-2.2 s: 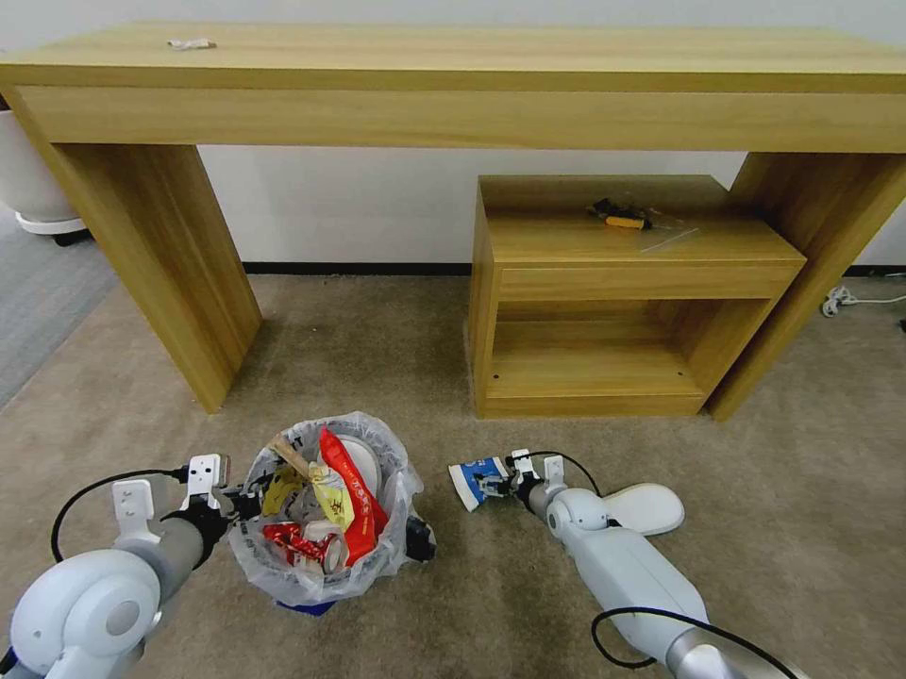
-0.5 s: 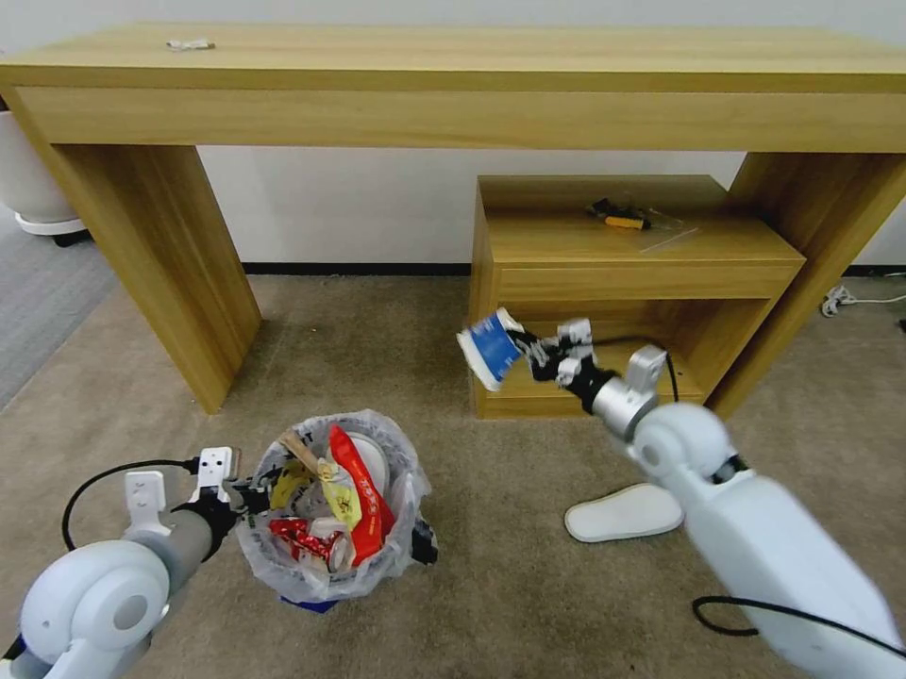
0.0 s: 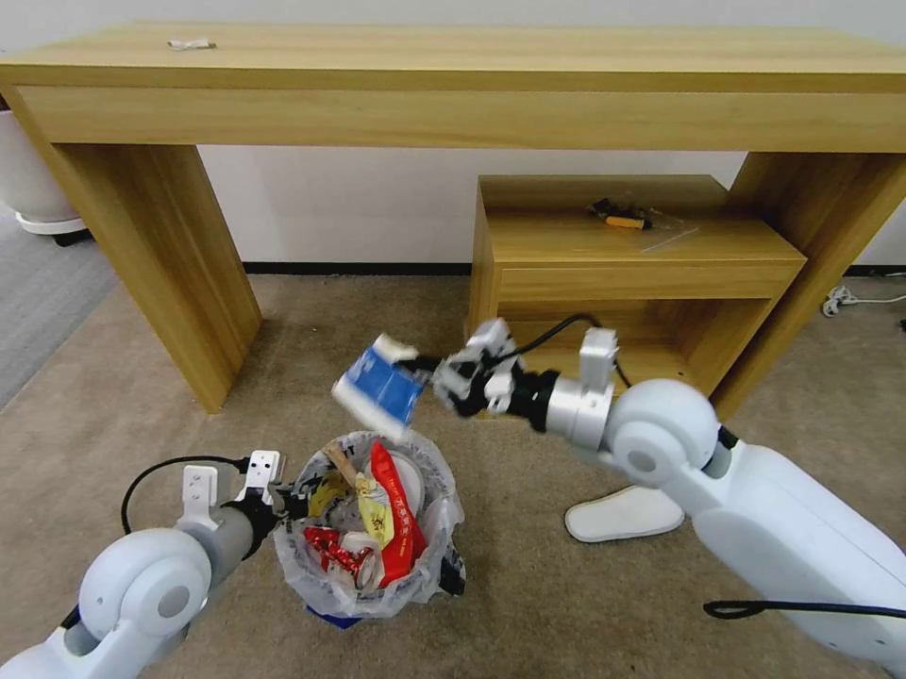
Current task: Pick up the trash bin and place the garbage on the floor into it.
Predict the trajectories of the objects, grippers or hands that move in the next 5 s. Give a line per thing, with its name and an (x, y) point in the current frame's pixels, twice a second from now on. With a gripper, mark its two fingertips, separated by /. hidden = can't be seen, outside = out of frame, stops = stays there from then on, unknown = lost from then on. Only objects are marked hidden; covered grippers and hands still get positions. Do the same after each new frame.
trash bin with plastic liner: (368, 526) (378, 514) (383, 504) (367, 506) stops
blue and white paper cup: (381, 386) (375, 440) (368, 484) (354, 487) stops
white slipper: (626, 513) (626, 513) (626, 513) (626, 513) (626, 513) (626, 513) (626, 513) (626, 513) (619, 506) (614, 497) (614, 489)
robot's left gripper: (319, 481)/(320, 481) (335, 459)/(335, 459) (334, 462)/(334, 462) (318, 468)/(319, 468) (307, 467)/(307, 467) stops
robot's right gripper: (396, 368)/(396, 368) (382, 450)/(381, 451) (400, 415)/(385, 436) (461, 355)/(416, 392) (609, 387)/(561, 388) (684, 523)/(642, 498) (651, 539)/(616, 506) (656, 547)/(622, 512) (640, 527)/(607, 499) (616, 513)/(595, 497) (607, 500)/(605, 499)

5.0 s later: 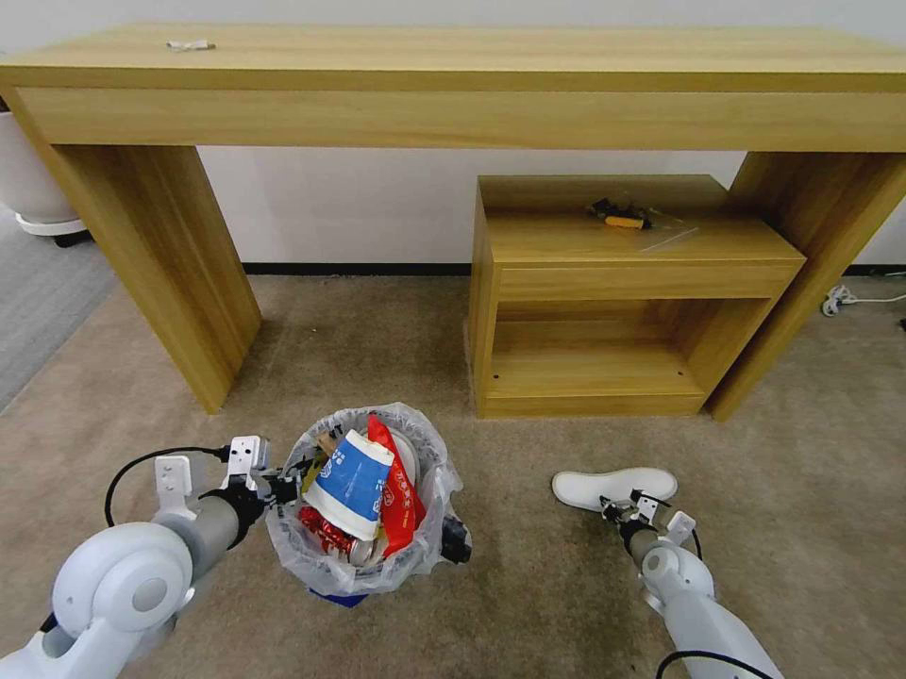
trash bin with plastic liner: (365, 501) (364, 501) (357, 500) (360, 495) (366, 493) (372, 492) (378, 491) (367, 487) (356, 484) (312, 487) (295, 493)
blue and white paper cup: (350, 482) (350, 482) (345, 482) (352, 476) (353, 475) (353, 476) (353, 477) (343, 473) (334, 470) (294, 472) (278, 480)
white slipper: (614, 489) (639, 435) (580, 367) (450, 350) (407, 371) (388, 399) (369, 426) (355, 422) (341, 419) (293, 425) (274, 435)
robot's left gripper: (309, 465)/(310, 465) (309, 465)/(310, 465) (301, 464)/(301, 464) (308, 459)/(309, 459) (314, 447)/(314, 447) (322, 449)/(323, 449) (325, 451)/(326, 451) (320, 449)/(321, 449) (306, 449)/(306, 449) (260, 463)/(261, 463) (240, 474)/(240, 474)
robot's right gripper: (607, 500)/(605, 499) (628, 457)/(628, 457) (571, 385)/(570, 385) (443, 369)/(442, 370) (394, 410)/(394, 411) (385, 442)/(385, 443) (387, 430)/(383, 442) (401, 393)/(383, 432) (449, 370)/(415, 412) (559, 308)/(510, 330) (597, 316)/(546, 331)

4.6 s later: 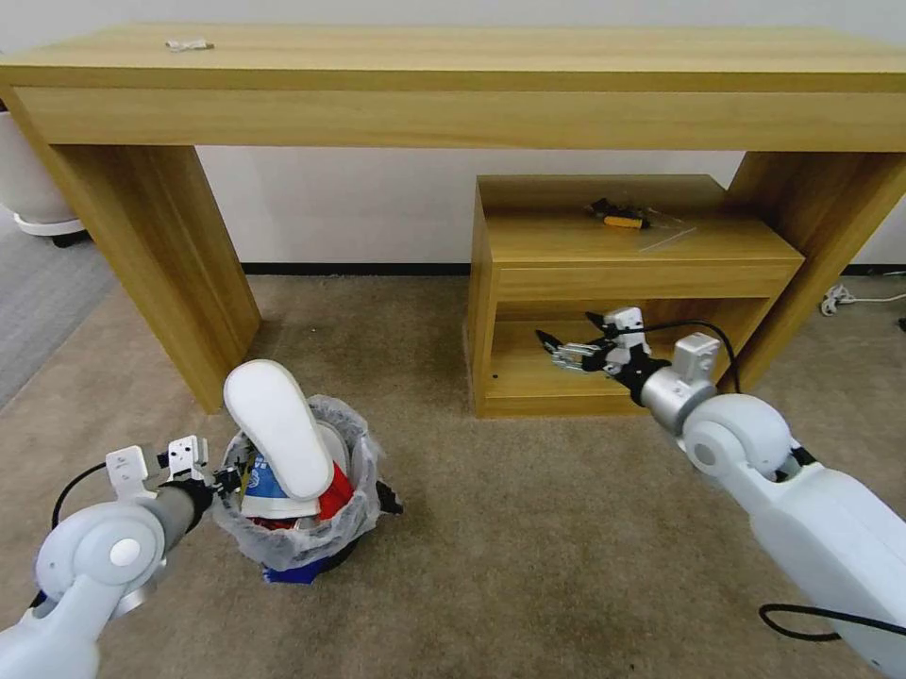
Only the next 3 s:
trash bin with plastic liner: (299, 488) (294, 494) (291, 494) (283, 496) stops
blue and white paper cup: (282, 474) (277, 481) (274, 482) (266, 485) stops
white slipper: (279, 427) (273, 437) stops
robot's left gripper: (248, 466)/(249, 466) (239, 476)/(239, 476) (237, 478)/(238, 478) (211, 476)/(243, 465) (180, 470)/(238, 449) (155, 460)/(218, 447) (149, 434)/(224, 427)
robot's right gripper: (581, 312)/(531, 331) (597, 317)/(546, 332) (593, 317)/(543, 331) (588, 324)/(538, 338) (586, 330)/(537, 343) (598, 335)/(546, 347) (709, 386)/(631, 393)

